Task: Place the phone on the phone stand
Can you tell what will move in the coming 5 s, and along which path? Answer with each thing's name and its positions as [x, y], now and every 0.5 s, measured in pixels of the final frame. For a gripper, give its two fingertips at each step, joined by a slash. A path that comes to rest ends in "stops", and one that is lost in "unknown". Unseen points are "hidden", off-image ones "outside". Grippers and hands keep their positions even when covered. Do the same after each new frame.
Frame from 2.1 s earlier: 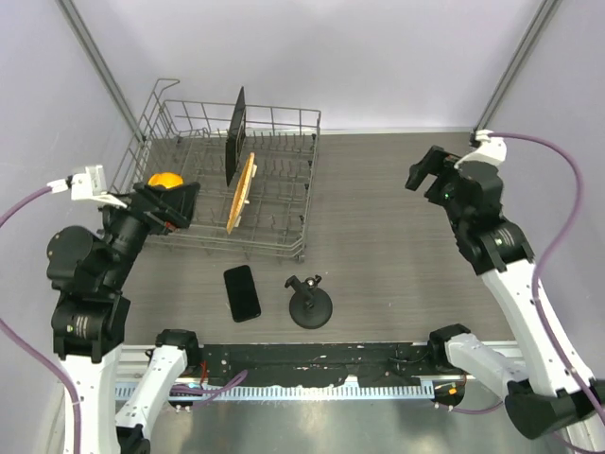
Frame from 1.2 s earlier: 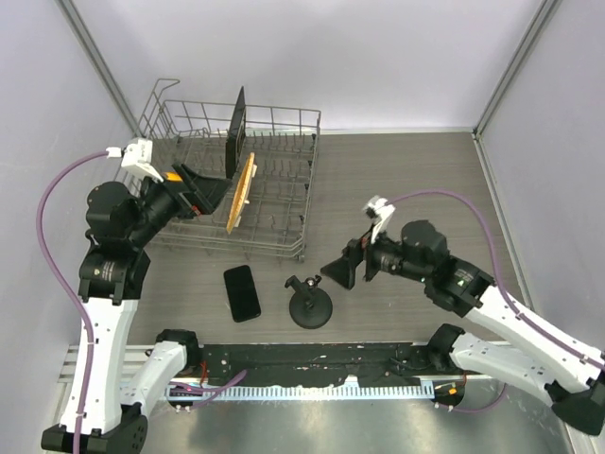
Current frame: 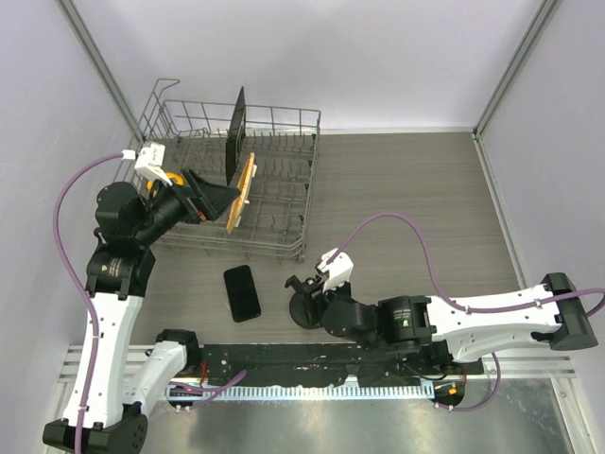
black round-base phone stand: [309, 303] [312, 300] [347, 271] [345, 268] [339, 271] [341, 269] [347, 268] stops
robot's left gripper: [216, 191]/[238, 189] [219, 195]/[240, 192] [226, 200]/[245, 196] [263, 238]/[285, 240] [263, 273]/[289, 282] [237, 281]/[269, 281] [227, 287]/[259, 277] [225, 302]/[259, 294] [223, 309]/[256, 302] [226, 308]/[258, 298] [227, 307]/[260, 297]
robot's right gripper: [300, 297]/[317, 288] [305, 294]/[314, 288] [340, 256]/[349, 251] [333, 258]/[339, 252] [340, 260]/[347, 254] [343, 267]/[359, 257] [361, 255]/[380, 248] [361, 252]/[380, 244] [360, 253]/[380, 244] [356, 255]/[375, 247] [355, 255]/[375, 246]

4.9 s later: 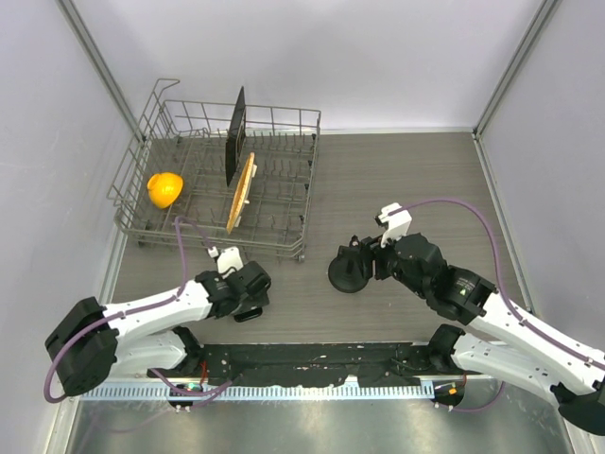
black phone: [244, 294] [240, 293] [257, 289] [257, 289] [257, 289] [257, 289] [257, 289] [257, 289] [257, 289] [257, 289] hidden
robot's left gripper: [227, 307]/[259, 298] [228, 306]/[255, 298] [244, 298]/[247, 297] [235, 299]/[267, 291] [240, 289]/[273, 283] [239, 286]/[272, 280] [241, 283]/[272, 277] [240, 288]/[271, 280] [239, 295]/[271, 288] [240, 297]/[273, 290] [249, 299]/[275, 293]
robot's right gripper: [355, 255]/[374, 247] [356, 254]/[376, 246] [359, 250]/[383, 242] stops

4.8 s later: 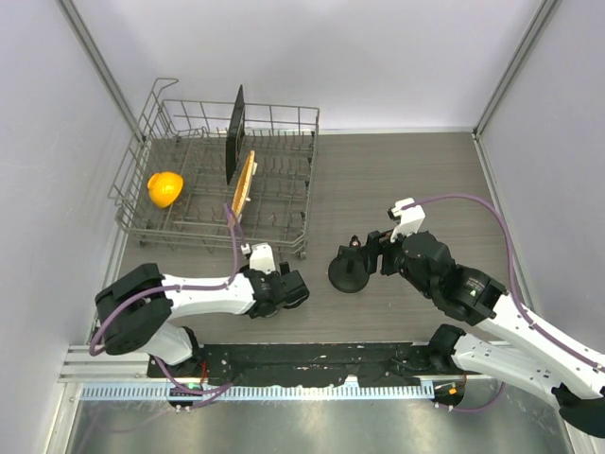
black phone: hidden hidden hidden [252, 307] [252, 307] [252, 307] [253, 306] [265, 303] [276, 294] [278, 279] [278, 269]
robot's left gripper: [249, 298]/[281, 291] [247, 305]/[270, 299] [238, 321]/[271, 315] [236, 311]/[268, 300] [235, 307]/[267, 298] [239, 305]/[264, 298] [241, 305]/[267, 300] [250, 300]/[276, 297] [269, 290]/[292, 296] [270, 267]/[293, 278] [272, 258]/[295, 270]
robot's right gripper: [360, 249]/[384, 241] [360, 249]/[385, 241] [359, 251]/[383, 243] [358, 252]/[382, 244] [357, 252]/[381, 243] [359, 247]/[384, 239] [358, 248]/[383, 240] [350, 243]/[374, 235] [325, 234]/[347, 226] [293, 243]/[309, 238] [287, 248]/[297, 247]

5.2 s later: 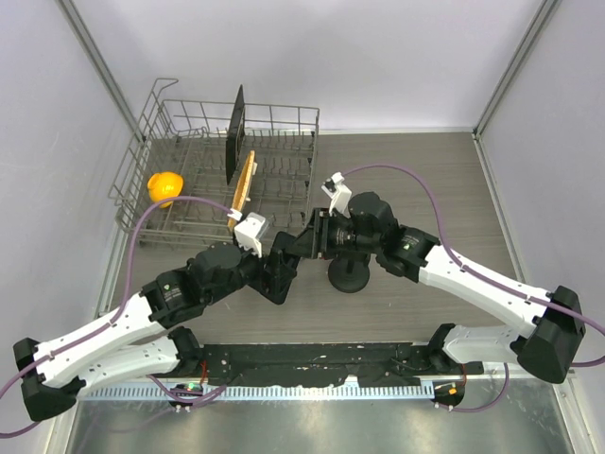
black phone: [278, 268] [277, 267] [298, 270] [309, 299] [312, 306] [311, 308] [310, 306] [295, 283] [303, 279] [309, 283] [316, 282]
robot's left gripper: [272, 258]/[296, 270] [270, 258]/[294, 269] [269, 256]/[293, 272] [311, 292]/[317, 308] [319, 300]/[320, 307] [320, 298]/[321, 304] [319, 298]/[320, 301] [299, 269]/[302, 272] [308, 265]/[311, 268] [313, 273]/[315, 276] [323, 275]/[325, 279]
robot's right gripper: [287, 250]/[295, 249] [288, 249]/[291, 249] [308, 255]/[310, 252] [315, 282]/[315, 278] [317, 288]/[317, 283] [317, 290]/[317, 286] [315, 290]/[315, 283] [346, 254]/[368, 243] [362, 268]/[383, 266] [361, 263]/[371, 261] [364, 258]/[370, 256]

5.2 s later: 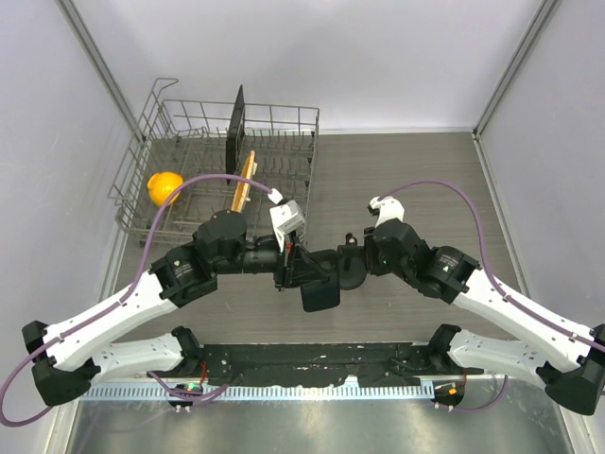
black phone: [320, 281] [345, 284] [357, 274] [355, 272] [353, 273] [352, 273] [350, 271] [350, 267] [352, 259] [357, 253] [366, 241]
black round-base phone stand: [347, 265] [340, 268] [337, 274] [337, 277] [336, 277] [335, 277] [334, 276] [335, 274] [341, 271] [347, 266] [354, 255]
robot's left gripper: [327, 271]/[328, 275] [355, 284]/[354, 290] [366, 271]/[363, 275] [361, 268]/[359, 272] [359, 268]/[357, 272] [358, 267]/[355, 270] [355, 266]/[352, 269] [355, 264]/[352, 267] [354, 245]/[353, 249] [366, 242]/[368, 246] [370, 248]/[373, 251]
robot's right gripper: [364, 256]/[369, 255] [359, 261]/[363, 259] [358, 264]/[362, 262] [355, 265]/[359, 263] [354, 265]/[358, 263] [354, 264]/[358, 262] [352, 264]/[355, 261] [352, 265]/[355, 263] [362, 254]/[366, 252] [378, 250]/[382, 250] [385, 258]/[388, 257]

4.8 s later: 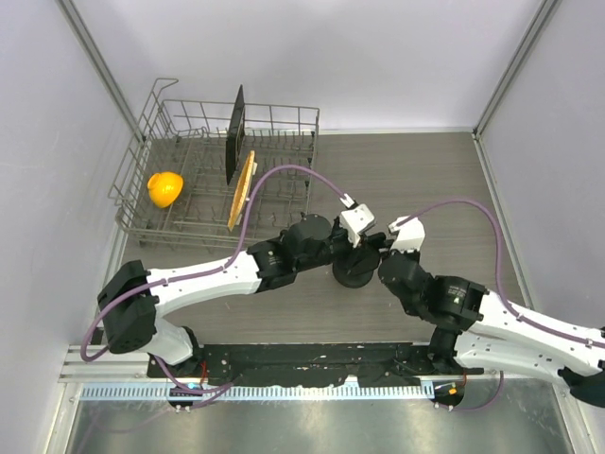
black phone: [364, 250] [369, 225] [363, 230] [353, 246] [351, 259] [356, 270] [356, 271] [356, 271] [355, 270] [351, 270] [348, 269]
black round-base phone stand: [354, 262] [354, 244] [352, 241] [354, 247] [353, 263] [348, 285] [350, 287] [351, 287] [351, 287] stops
robot's left gripper: [369, 245]/[371, 248] [369, 219]/[373, 222] [364, 226]/[367, 229] [356, 248]/[358, 252] [349, 258]/[349, 262] [355, 272]/[354, 276] [359, 271]/[357, 275] [357, 272]/[356, 275] [355, 261]/[352, 284] [327, 231]/[336, 261] [288, 229]/[304, 257]
robot's right gripper: [382, 253]/[386, 253] [355, 266]/[355, 266] [392, 256]/[392, 256] [383, 259]/[383, 259] [370, 254]/[380, 249] [353, 272]/[365, 260] [355, 279]/[368, 268] [355, 281]/[369, 269] [358, 272]/[373, 261] [353, 272]/[365, 262] [352, 270]/[356, 265]

